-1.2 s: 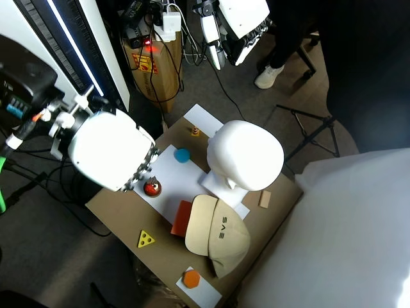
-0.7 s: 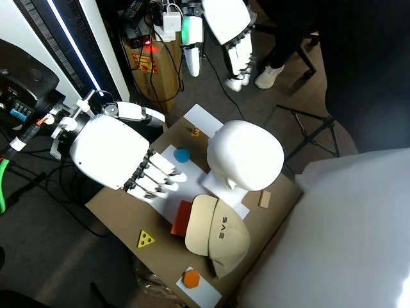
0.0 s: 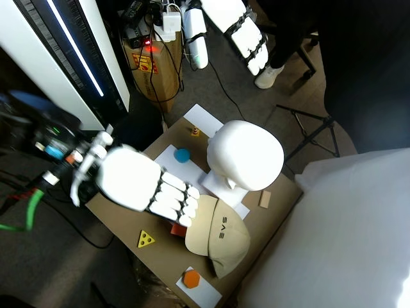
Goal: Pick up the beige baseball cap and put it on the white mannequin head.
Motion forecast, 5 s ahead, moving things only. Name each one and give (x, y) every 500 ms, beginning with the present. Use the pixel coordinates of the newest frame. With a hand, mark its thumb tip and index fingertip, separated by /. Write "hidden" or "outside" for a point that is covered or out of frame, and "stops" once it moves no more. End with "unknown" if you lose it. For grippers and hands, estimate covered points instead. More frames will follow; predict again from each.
beige baseball cap: (218, 233) (218, 233) (218, 233) (218, 233) (219, 233) (219, 234) (219, 234) (217, 240) (214, 246) (261, 246) (303, 218)
left robot hand: (161, 173)/(199, 194) (182, 195)/(215, 208) (192, 208)/(220, 218) (194, 215)/(218, 225) (198, 217)/(224, 224) (201, 218)/(225, 224) (202, 219)/(224, 225) (215, 226)/(236, 232) (227, 233)/(248, 239) (271, 221)/(296, 218) (303, 186)/(328, 177)
right robot hand: (202, 67)/(254, 74) (209, 77)/(258, 83) (213, 84)/(259, 89) (215, 87)/(258, 92) (214, 87)/(257, 93) (213, 87)/(256, 93) (213, 87)/(256, 92) (215, 86)/(257, 91) (216, 85)/(258, 90) (215, 81)/(257, 88) (214, 74)/(257, 81)

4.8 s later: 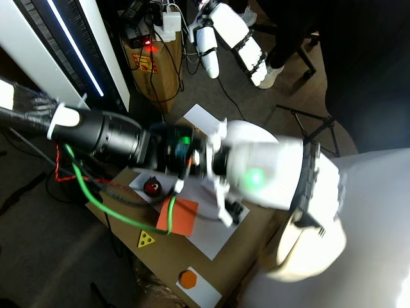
beige baseball cap: (304, 239) (301, 186) (270, 160) (262, 152) (253, 150) (244, 150) (238, 150) (236, 151) stops
left robot hand: (306, 207)/(334, 196) (299, 156)/(318, 149) (236, 130)/(259, 114) (214, 131)/(236, 113) (203, 132)/(225, 115) (195, 132)/(216, 117) (189, 133)/(210, 120) (188, 132)/(207, 124) (187, 132)/(204, 129) (182, 135)/(196, 136) (174, 139)/(184, 145)
right robot hand: (214, 78)/(257, 85) (215, 69)/(258, 74) (216, 66)/(258, 71) (217, 67)/(258, 72) (214, 72)/(256, 79) (211, 79)/(253, 87) (207, 83)/(250, 92) (204, 84)/(247, 94) (201, 85)/(244, 96) (195, 82)/(235, 93) (187, 77)/(221, 87)

